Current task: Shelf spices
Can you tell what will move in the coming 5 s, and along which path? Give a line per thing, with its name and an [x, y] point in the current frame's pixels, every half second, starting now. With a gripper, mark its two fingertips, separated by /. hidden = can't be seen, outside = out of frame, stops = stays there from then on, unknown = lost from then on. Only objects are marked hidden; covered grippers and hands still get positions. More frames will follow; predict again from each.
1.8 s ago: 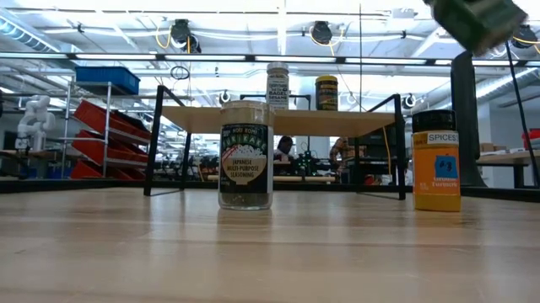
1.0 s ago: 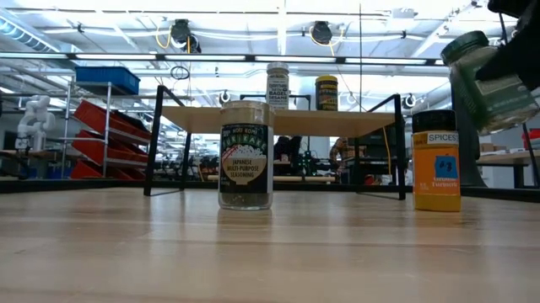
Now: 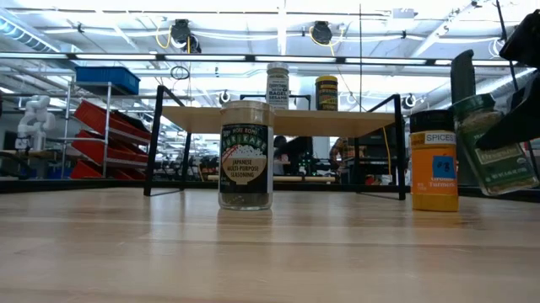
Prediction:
green oregano jar: [493, 145] [500, 151] [508, 157] [514, 162] stops
white bagel seasoning jar: [278, 88] [278, 88] [278, 88] [278, 88] [278, 88] [278, 88] [278, 88] [278, 88] [278, 88] [278, 88] [263, 49]
robot's left gripper: outside outside outside outside outside [263, 23]/[270, 8] [277, 71]/[282, 58] [278, 76]/[283, 62] [280, 88]/[285, 74] [280, 87]/[282, 79] [269, 55]/[270, 43]
robot's right gripper: [479, 145]/[474, 147] [480, 156]/[475, 156] [479, 155]/[474, 155] [475, 148]/[471, 149] [463, 96]/[460, 99] [447, 44]/[446, 52] [448, 33]/[444, 44] [454, 27]/[448, 41] stops

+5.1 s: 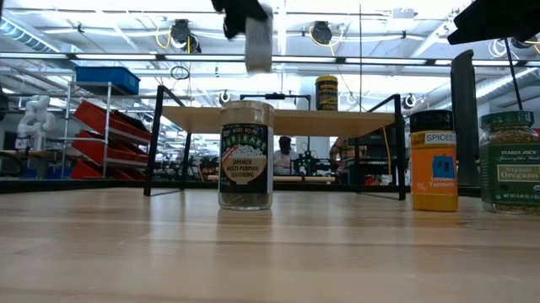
white bagel seasoning jar: [259, 39] [208, 31] [176, 57] [175, 118] [187, 154] [192, 156] stops
robot's left gripper: [264, 37]/[264, 22] outside [204, 49]/[203, 32] [191, 106]/[192, 99] [201, 136]/[201, 136] [205, 139]/[204, 140] [211, 134]/[211, 136] [224, 106]/[227, 104] [235, 76]/[245, 73] [232, 73]/[245, 66] [231, 69]/[243, 63]
robot's right gripper: [458, 26]/[450, 41] [458, 24]/[450, 40] [454, 18]/[447, 34] [445, 19]/[441, 33] [441, 22]/[438, 35] [441, 22]/[438, 35] [439, 24]/[436, 36] [393, 29]/[398, 34] outside [325, 38]/[323, 46] [318, 67]/[316, 77]

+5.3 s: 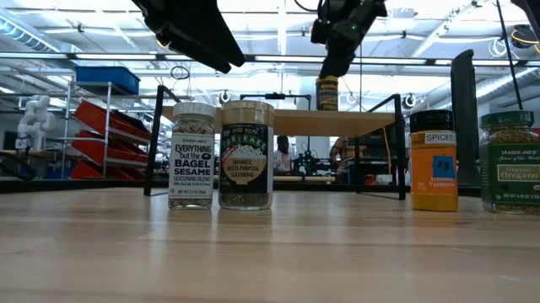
yellow-lidded chili onion jar: [327, 96] [328, 97] [328, 97] [331, 71] [332, 47] [330, 26] [322, 56] [311, 109] [300, 120] [300, 128] [300, 150]
robot's left gripper: [230, 69]/[243, 64] [230, 69]/[242, 64] [231, 69]/[242, 64] [231, 68]/[243, 64] [219, 20]/[230, 0] outside outside stops
robot's right gripper: [321, 79]/[320, 88] [326, 89]/[325, 96] [328, 88]/[327, 94] [331, 67]/[329, 74] [337, 12]/[333, 29] outside/[327, 3] [332, 35]/[325, 55] [314, 90]/[314, 102] [301, 98]/[306, 111] [301, 103]/[306, 115] [302, 128]/[305, 137]

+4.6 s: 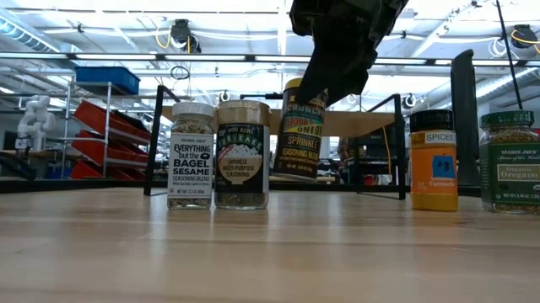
yellow-lidded chili onion jar: [300, 130] [300, 156] [293, 153] stops
robot's right gripper: [301, 103]/[306, 115] [300, 127]/[303, 136] [292, 122]/[295, 132] [276, 99]/[282, 115] [275, 30]/[279, 53] outside outside outside outside outside outside

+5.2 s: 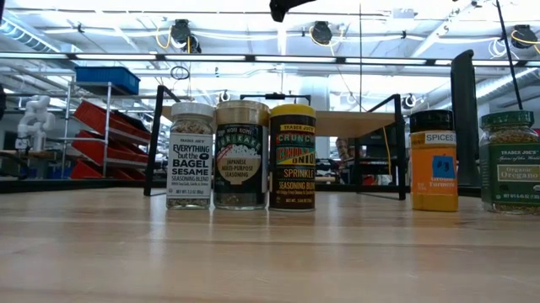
orange turmeric jar: [434, 161] [434, 161] [434, 161] [434, 161] [424, 149] [407, 128] [386, 101] [361, 68] [337, 35] [336, 26] [335, 18]
robot's left gripper: outside outside outside outside outside [310, 2]/outside outside outside outside outside outside
robot's right gripper: outside/[452, 1] [438, 69]/[429, 79] [433, 99]/[421, 112] [426, 121]/[414, 131] [429, 135]/[418, 143] [415, 125]/[408, 133] [363, 43]/[359, 59] [340, 9]/[339, 22] [339, 13]/[338, 25] [336, 11]/[335, 23] outside/[338, 8]

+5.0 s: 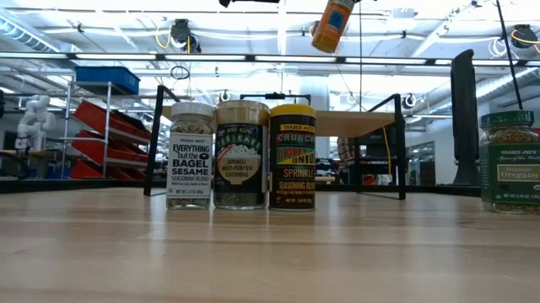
orange turmeric jar: [335, 18] [319, 35] [316, 54] [316, 74] [304, 81] [299, 81] [298, 85] stops
robot's left gripper: outside outside outside outside [246, 13]/[251, 6] [245, 14]/[251, 7] [248, 10]/[253, 2] [262, 34]/[267, 27] [267, 38]/[274, 26] [286, 52]/[292, 36] [288, 58]/[299, 44]
robot's right gripper: outside/[338, 8] [323, 17]/[323, 24] [315, 44]/[315, 49] [315, 61]/[315, 67] [300, 68]/[301, 75] [295, 65]/[296, 73] [297, 74]/[298, 81] [295, 64]/[295, 75] outside/[326, 12] [359, 10]/[354, 25] [368, 29]/[364, 43]

